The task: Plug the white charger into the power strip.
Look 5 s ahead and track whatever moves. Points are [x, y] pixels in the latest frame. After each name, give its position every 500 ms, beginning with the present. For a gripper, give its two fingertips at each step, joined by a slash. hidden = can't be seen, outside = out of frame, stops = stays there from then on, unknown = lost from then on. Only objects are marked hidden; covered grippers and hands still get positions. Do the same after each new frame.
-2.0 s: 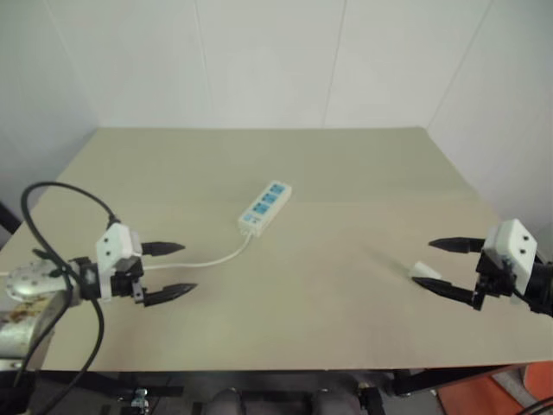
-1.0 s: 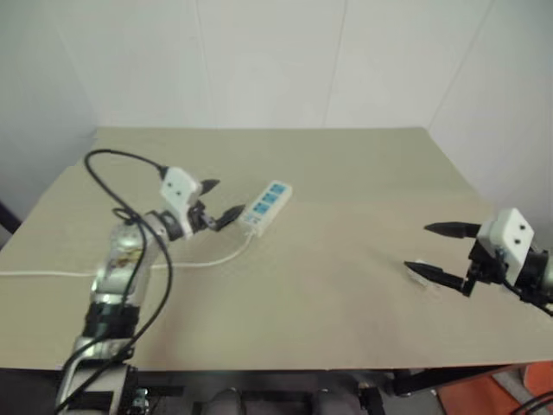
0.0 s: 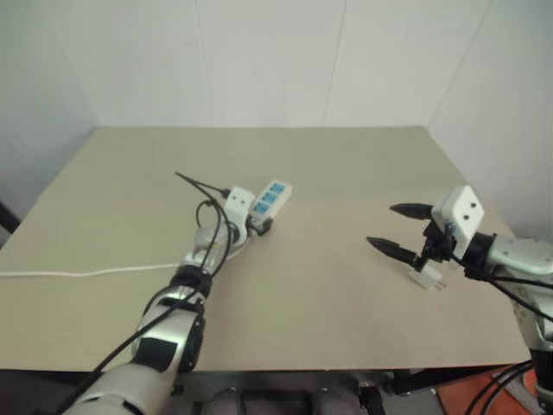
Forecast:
white power strip with blue sockets: [266, 208] [267, 208] [270, 209] [275, 210] [277, 212] [302, 251] [310, 276] [313, 280] [315, 280] stops
left gripper: [239, 213]/[272, 220] [241, 216]/[272, 224] [247, 219]/[276, 227] [257, 220]/[280, 227] [258, 221]/[279, 230] [270, 246]/[288, 271] [279, 262]/[290, 294] [283, 265]/[292, 298] [285, 266]/[294, 298] stops
right gripper: [389, 207]/[365, 238] [386, 207]/[363, 238] [384, 207]/[362, 238] [382, 207]/[359, 239] [382, 205]/[360, 238] [385, 205]/[362, 238] [404, 209]/[379, 238] [425, 216]/[400, 241] [434, 236]/[409, 259] [430, 259]/[407, 284] [426, 262]/[401, 285]

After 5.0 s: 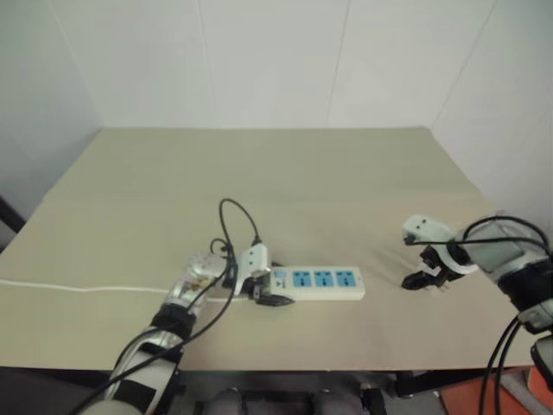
white power strip with blue sockets: [317, 284] [318, 285] [318, 285] [314, 286] [311, 286] [310, 287] [309, 287] [308, 287] [302, 288] stops
white charger: [428, 277] [428, 277] [426, 281] [364, 231] [333, 230] [313, 245] [292, 260] [289, 265] [283, 266] stops
left gripper: [287, 269]/[296, 302] [288, 270]/[295, 303] [288, 270]/[295, 303] [284, 269]/[290, 303] [281, 269]/[288, 304] [280, 269]/[287, 304] [279, 270]/[286, 304] [278, 270]/[284, 304] [274, 271]/[280, 306] stops
right gripper: [426, 262]/[401, 285] [423, 265]/[402, 284] [415, 270]/[401, 280] [354, 216]/[345, 223] [323, 215]/[316, 223] [302, 231]/[296, 240] [282, 248]/[277, 258] [278, 252]/[274, 264] [274, 253]/[270, 265] [273, 254]/[270, 267] [271, 256]/[268, 270]

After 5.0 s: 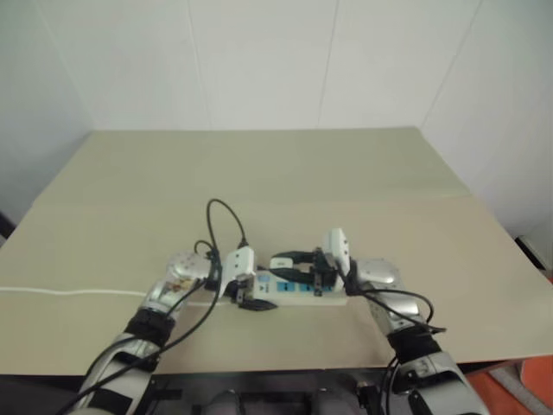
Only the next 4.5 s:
left gripper: [272, 271]/[278, 306] [272, 271]/[278, 307] [270, 272]/[276, 307] [268, 272]/[274, 306] [267, 272]/[274, 306] [268, 270]/[274, 304] [270, 266]/[273, 301] [259, 258]/[261, 293] [237, 257]/[242, 293] [220, 254]/[227, 290]
right gripper: [271, 256]/[268, 270] [279, 259]/[276, 273] [276, 260]/[273, 275] [271, 259]/[269, 273] [272, 259]/[270, 273] [280, 258]/[277, 276] [292, 257]/[287, 281] [317, 255]/[311, 286] [366, 255]/[354, 285] [399, 255]/[384, 284]

